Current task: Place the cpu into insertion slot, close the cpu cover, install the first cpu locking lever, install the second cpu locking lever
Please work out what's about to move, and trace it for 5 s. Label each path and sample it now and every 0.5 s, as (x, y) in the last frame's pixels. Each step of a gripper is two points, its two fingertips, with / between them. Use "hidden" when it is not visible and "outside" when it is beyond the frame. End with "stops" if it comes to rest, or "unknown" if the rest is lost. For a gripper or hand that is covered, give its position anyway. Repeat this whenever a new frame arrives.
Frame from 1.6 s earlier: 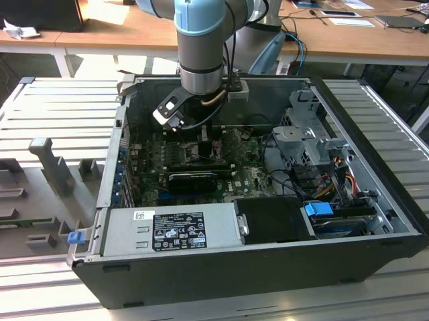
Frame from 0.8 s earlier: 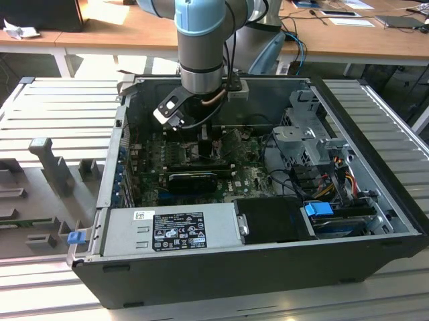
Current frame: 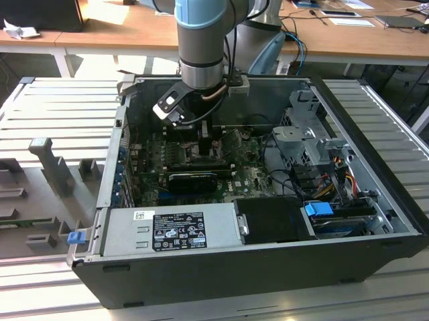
gripper: (205, 157)/(203, 143) (204, 151)/(204, 148) (204, 148)/(204, 148) (204, 148)/(204, 148) (205, 148)/(205, 147) (205, 145)/(205, 145) (206, 144)/(206, 143) (206, 143)/(206, 143) (206, 141)/(206, 141) (207, 138)/(207, 138) (208, 138)/(208, 137)

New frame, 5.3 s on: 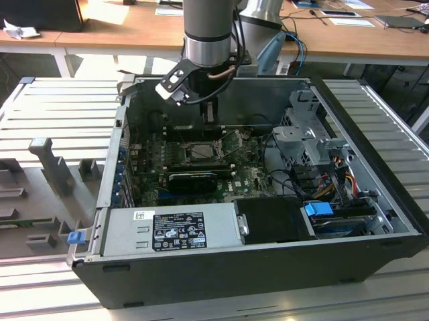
gripper: (208, 137)/(208, 136) (209, 135)/(209, 135) (210, 134)/(210, 133) (213, 133)/(213, 133) (217, 131)/(217, 131) (219, 129)/(219, 129) (225, 129)/(225, 129) (229, 129)/(229, 129) (231, 129)/(231, 129) (235, 129)/(235, 129) (237, 129)/(237, 129)

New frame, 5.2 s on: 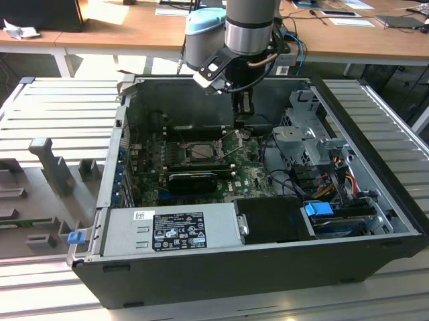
gripper: (238, 129)/(237, 128) (241, 128)/(241, 128) (244, 128)/(244, 128) (244, 130)/(244, 130) (244, 134)/(243, 134) (244, 135)/(244, 135) (248, 137)/(248, 137) (250, 141)/(250, 140) (246, 140)/(246, 140) (243, 140)/(243, 140) (241, 140)/(241, 140)

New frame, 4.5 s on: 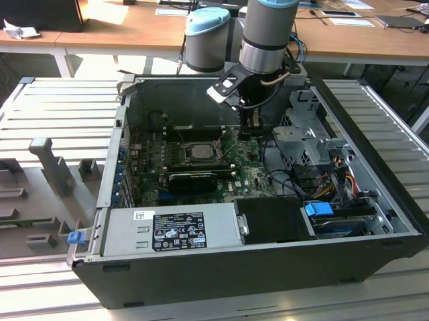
metal CPU socket cover: (227, 141) (226, 140) (224, 140) (222, 139) (221, 139) (221, 138) (220, 138) (219, 138) (216, 141) (211, 144) (206, 148)
gripper: (243, 140)/(243, 140) (241, 140)/(241, 140) (235, 140)/(235, 140) (233, 140)/(233, 140) (231, 140)/(231, 140) (230, 140)/(230, 140) (229, 140)/(229, 140) (228, 141)/(228, 140) stops

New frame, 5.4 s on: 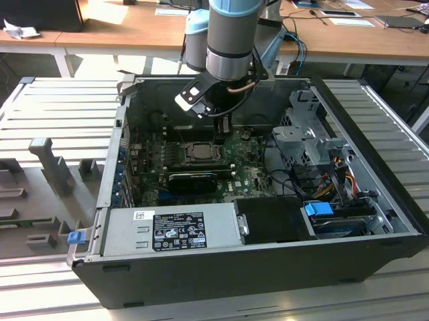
gripper: (223, 144)/(223, 144) (209, 145)/(209, 145) (204, 145)/(204, 145) stops

